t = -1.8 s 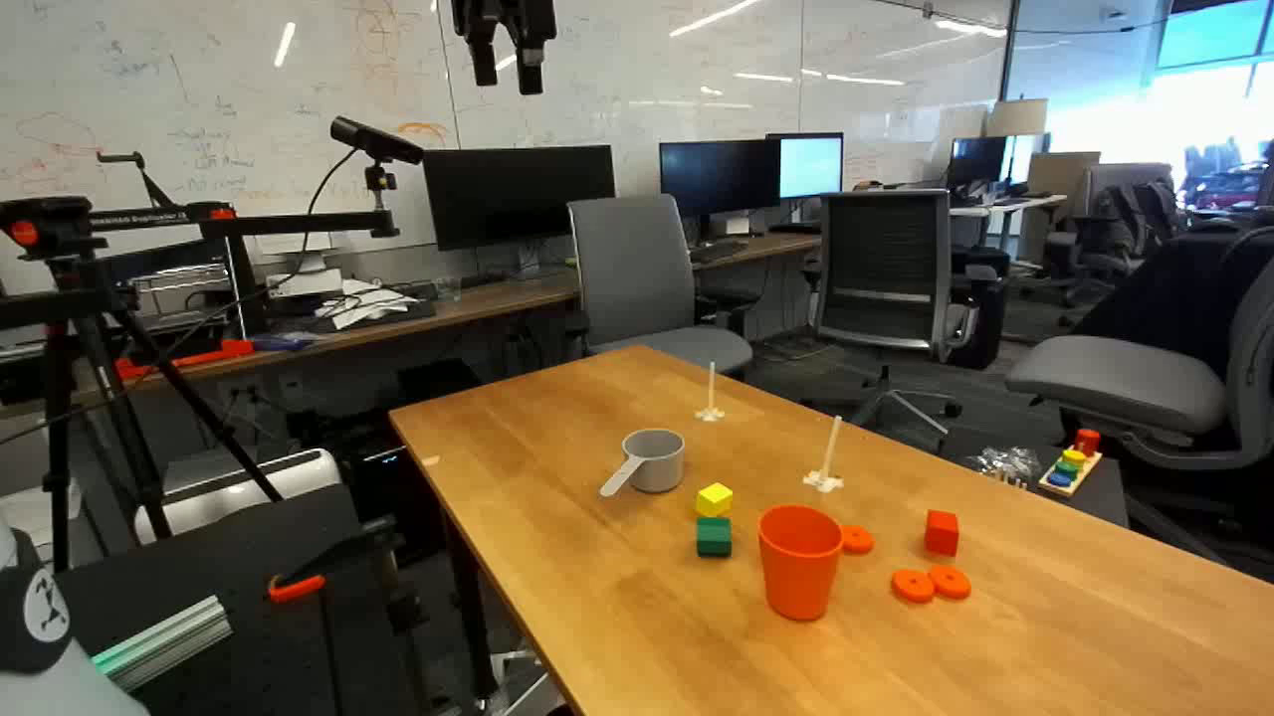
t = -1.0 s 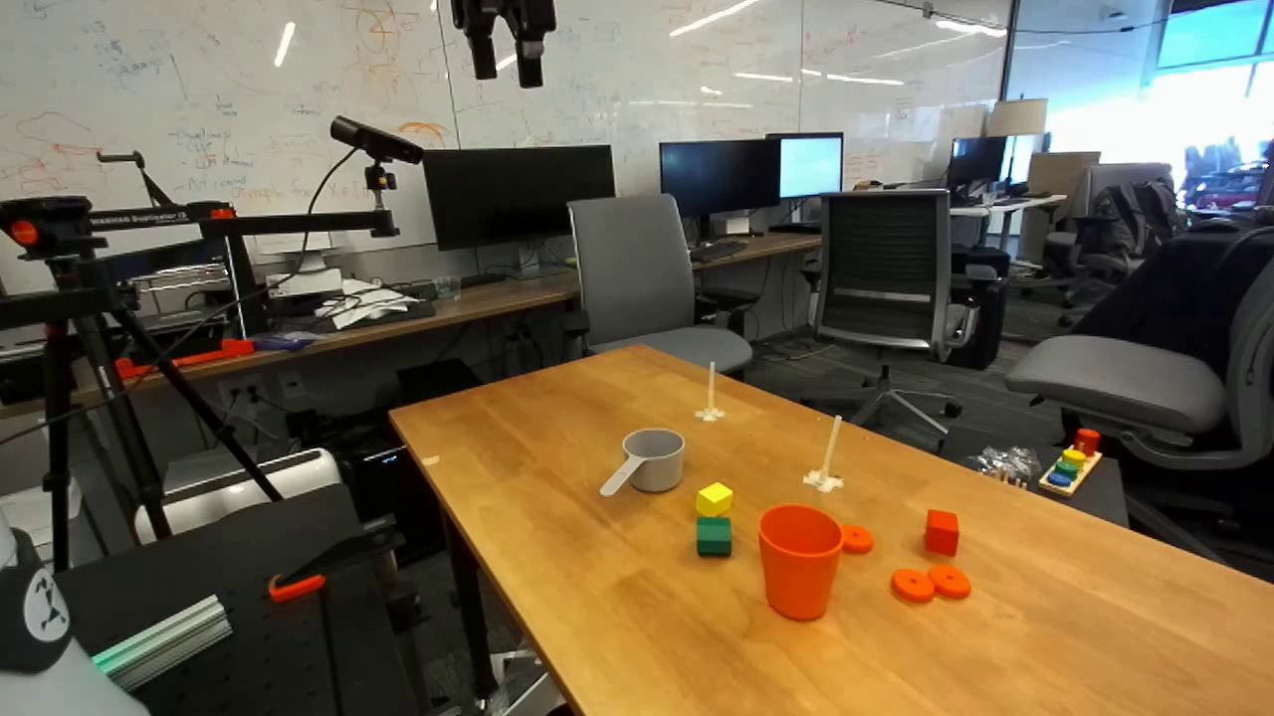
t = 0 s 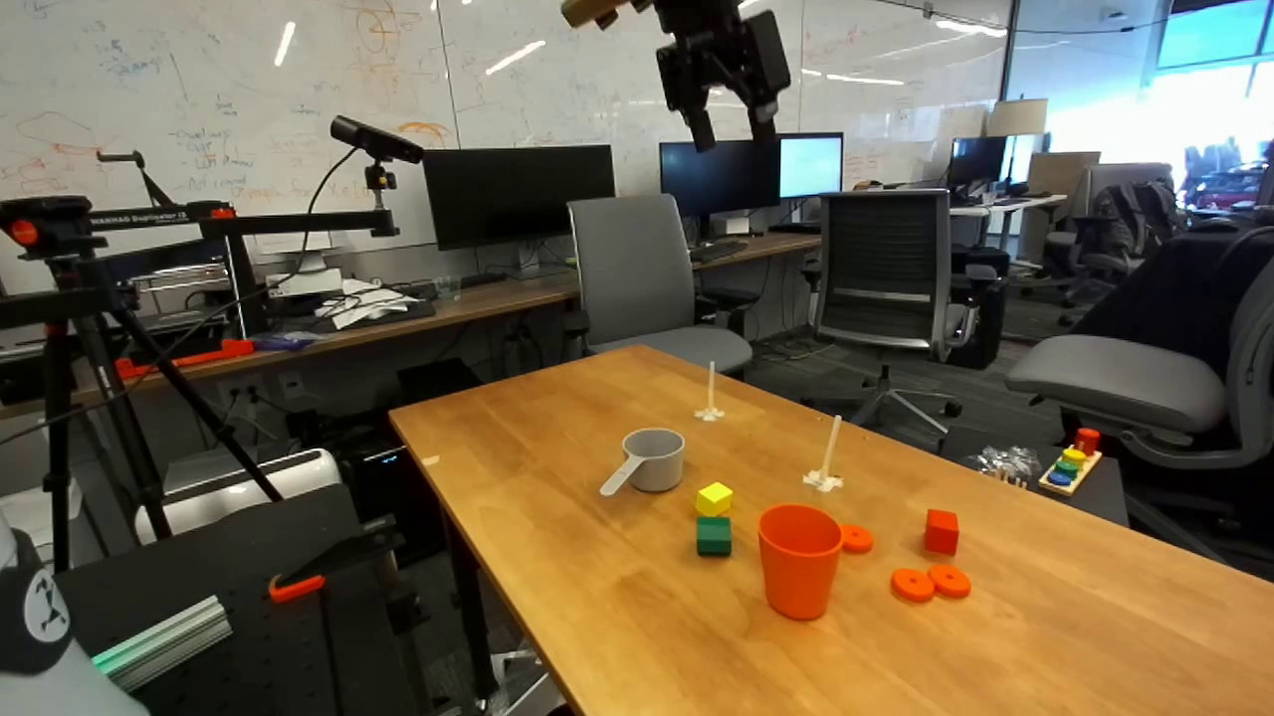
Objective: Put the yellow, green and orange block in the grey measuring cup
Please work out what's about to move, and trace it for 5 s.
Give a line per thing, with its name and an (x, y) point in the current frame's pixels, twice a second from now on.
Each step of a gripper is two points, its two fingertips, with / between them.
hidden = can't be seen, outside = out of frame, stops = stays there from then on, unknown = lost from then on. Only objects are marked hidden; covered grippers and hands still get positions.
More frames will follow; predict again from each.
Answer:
yellow block: (715, 501) (715, 501) (715, 501) (715, 501) (715, 501) (715, 501) (715, 501) (715, 501) (725, 498) (705, 432) (681, 356)
gripper: (768, 146)/(710, 149) (774, 265)/(724, 254) (747, 321)/(707, 300) (721, 413)/(693, 382) (723, 466)/(697, 432) (720, 490)/(695, 456) (732, 502)/(706, 468) (708, 520)/(693, 492) (713, 518)/(706, 503) (732, 458)/(724, 445) (672, 374)/(666, 363)

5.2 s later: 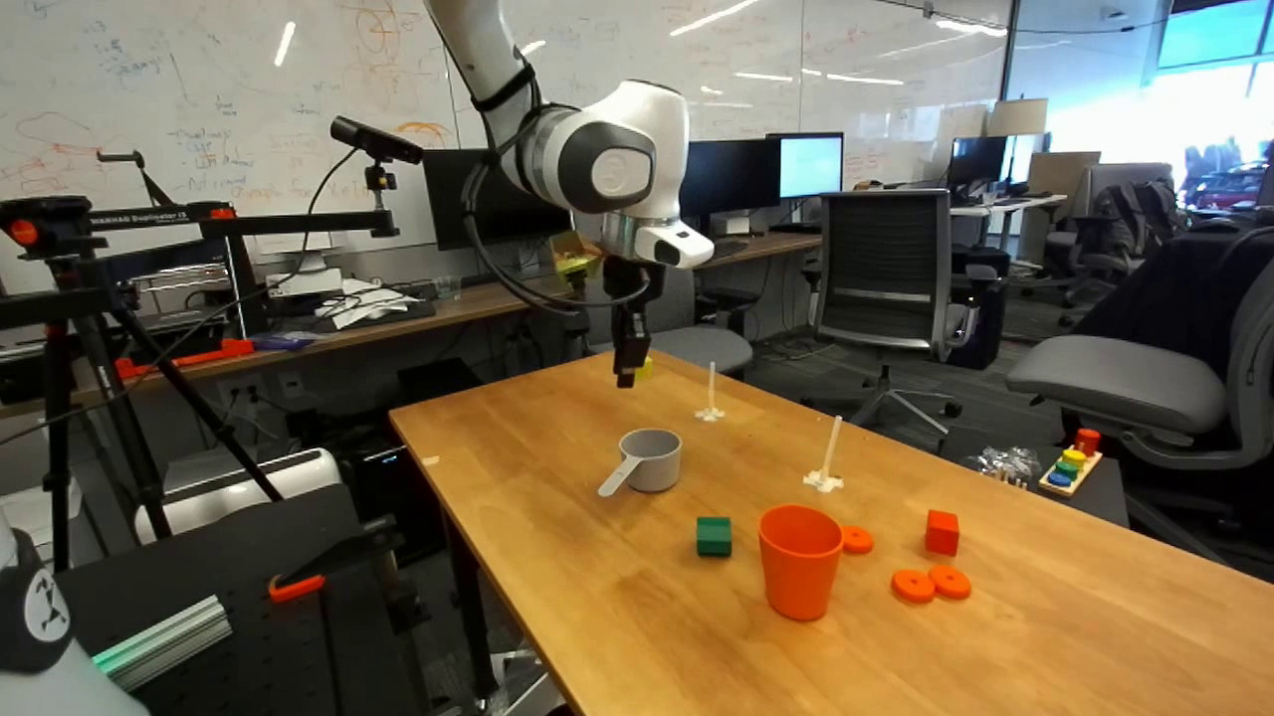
yellow block: (635, 366) (598, 399) (617, 412) (651, 454) stops
green block: (713, 535) (713, 535) (713, 535) (713, 535) (713, 535) (713, 535) (713, 535) (713, 535) (713, 535) (714, 531) (705, 476)
gripper: (628, 385)/(624, 373) (585, 417)/(582, 404) (605, 429)/(601, 416) (634, 444)/(624, 422) (670, 430)/(653, 397) (700, 470)/(694, 435) (705, 502)/(714, 460) (710, 537)/(722, 490) (710, 552)/(719, 504) (716, 556)/(719, 523) (717, 493)/(718, 472)

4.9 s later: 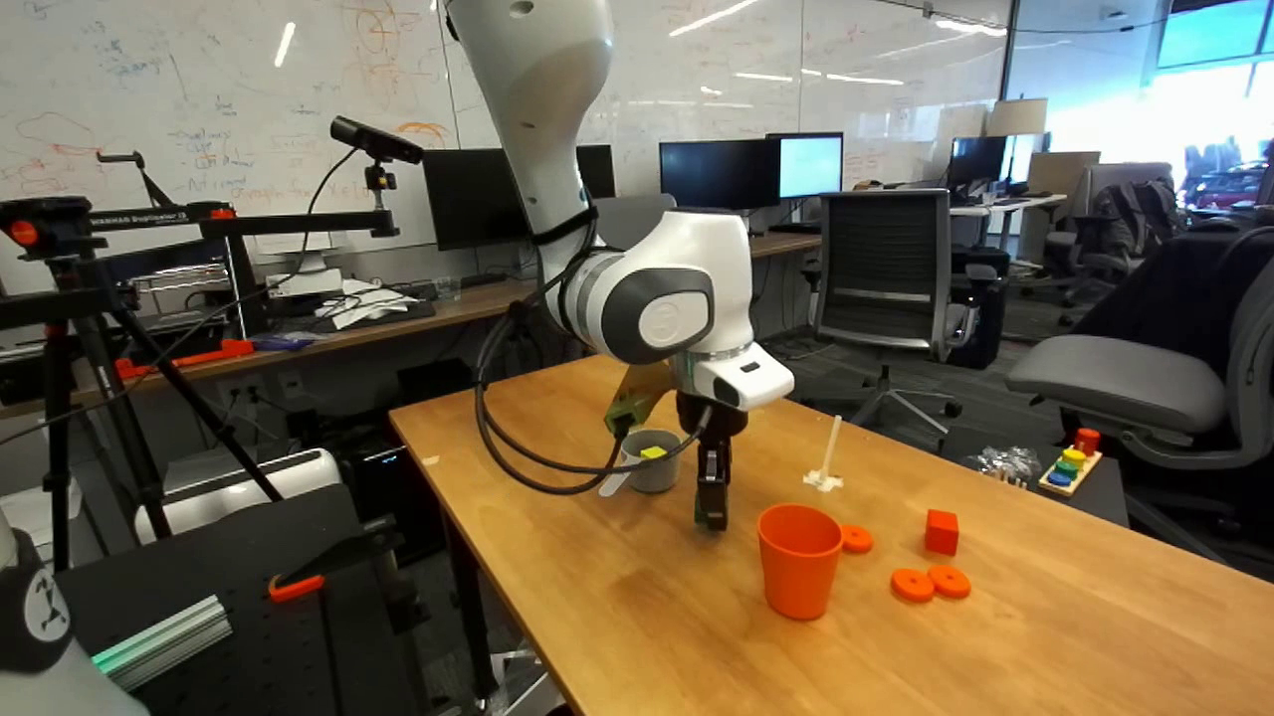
green block: (713, 509) (685, 386) (649, 383) (648, 432) (651, 447) stops
gripper: (716, 528)/(718, 506) (690, 400)/(690, 381) (644, 387)/(644, 369) (643, 437)/(645, 417) (657, 457)/(655, 416) (773, 426)/(750, 391) (847, 417)/(811, 388) (852, 452)/(827, 416) (910, 471)/(899, 427) (936, 502)/(935, 455) (937, 542)/(943, 495)

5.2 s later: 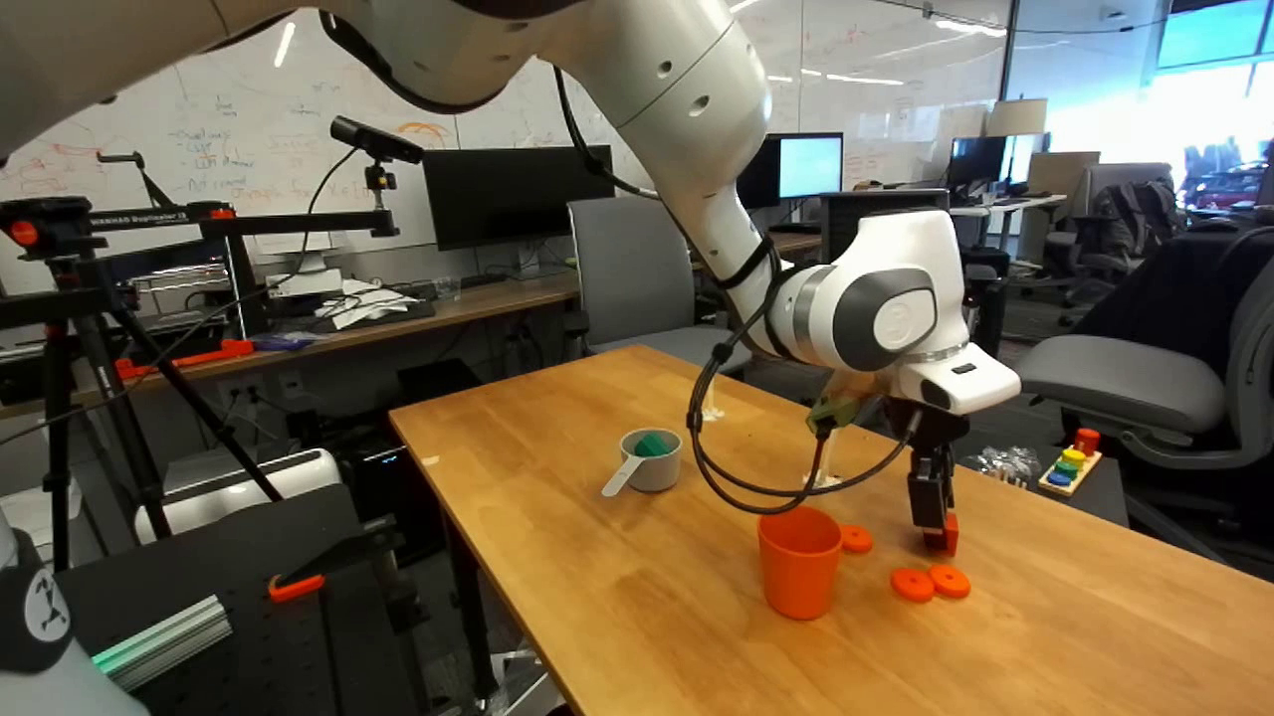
orange block: (942, 533) (901, 482) (861, 430) (813, 399) (752, 410) (690, 421) (652, 428) (650, 428) (648, 428) (649, 432) (651, 437)
gripper: (937, 547)/(943, 506) (944, 535)/(947, 517) (906, 434)/(908, 417) (791, 415)/(795, 402) (686, 450)/(692, 438) (656, 448)/(662, 437) (645, 431)/(650, 421) (643, 431)/(647, 422) (642, 439)/(645, 430) (642, 446)/(650, 427) (680, 416)/(685, 395)

